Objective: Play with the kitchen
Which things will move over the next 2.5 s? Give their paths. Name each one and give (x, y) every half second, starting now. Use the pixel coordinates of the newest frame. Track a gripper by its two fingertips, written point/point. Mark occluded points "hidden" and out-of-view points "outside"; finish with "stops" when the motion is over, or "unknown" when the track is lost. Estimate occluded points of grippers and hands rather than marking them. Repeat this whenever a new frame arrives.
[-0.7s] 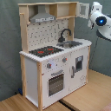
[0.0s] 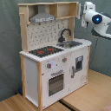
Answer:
white toy microwave door: (79, 11) (75, 11) (72, 11) (71, 11) (69, 10) (68, 10)
gripper: (83, 13)/(83, 13) (77, 13)/(77, 13) (72, 15)/(72, 15) (68, 14)/(68, 14) (65, 13)/(65, 13) (63, 13)/(63, 13)

